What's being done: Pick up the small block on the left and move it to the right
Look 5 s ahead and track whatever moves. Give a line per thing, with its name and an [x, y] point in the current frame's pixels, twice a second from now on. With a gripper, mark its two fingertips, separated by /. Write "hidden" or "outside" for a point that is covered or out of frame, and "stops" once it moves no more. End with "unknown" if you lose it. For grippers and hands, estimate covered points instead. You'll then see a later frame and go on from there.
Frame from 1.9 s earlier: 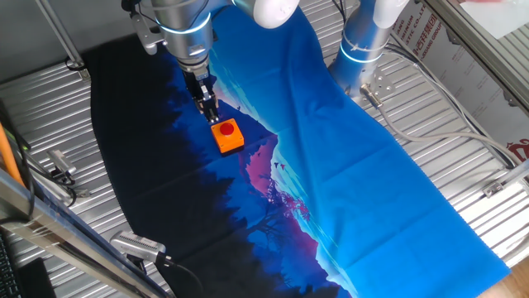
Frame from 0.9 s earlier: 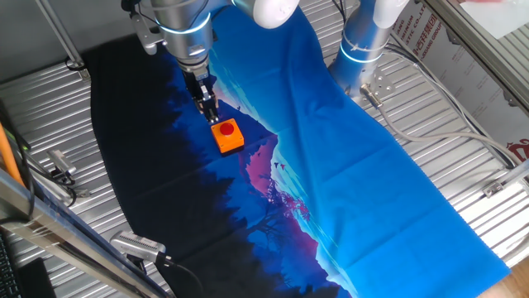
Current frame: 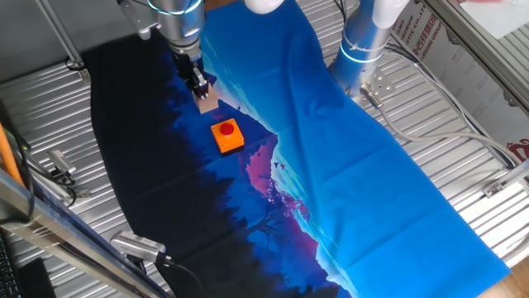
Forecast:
gripper: [199, 96]/[188, 82] [199, 74]/[198, 74] [197, 82]/[197, 82] [193, 83]/[191, 81] [196, 89]/[188, 77] [200, 98]/[184, 73] [201, 97]/[184, 73] [201, 95]/[186, 77] [197, 91]/[190, 84] [193, 87]/[193, 87] [193, 87]/[193, 87]

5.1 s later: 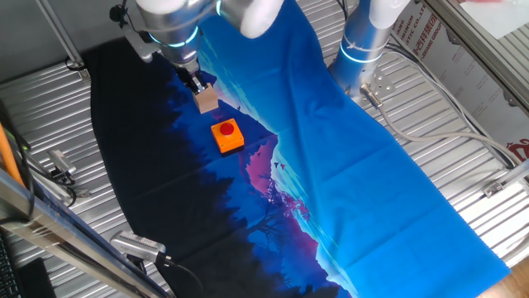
gripper: [193, 87]/[193, 87] [193, 86]/[193, 86] [188, 86]/[188, 86] [188, 86]/[187, 86] [195, 88]/[193, 86] [200, 99]/[192, 85] [202, 106]/[189, 83] [206, 108]/[193, 86] stops

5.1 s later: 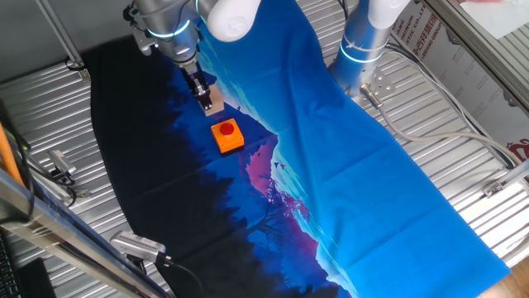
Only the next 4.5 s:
small wooden block: [211, 100] [216, 102] [210, 101] [200, 111] [190, 121] [184, 130] [179, 139] [174, 147] stops
gripper: [208, 108]/[201, 95] [212, 108]/[206, 94] [203, 108]/[197, 93] [188, 117]/[184, 101] [182, 129]/[179, 113] [182, 132]/[179, 116] [182, 132]/[178, 116] [182, 134]/[177, 112] [182, 134]/[177, 114] [184, 128]/[181, 121]

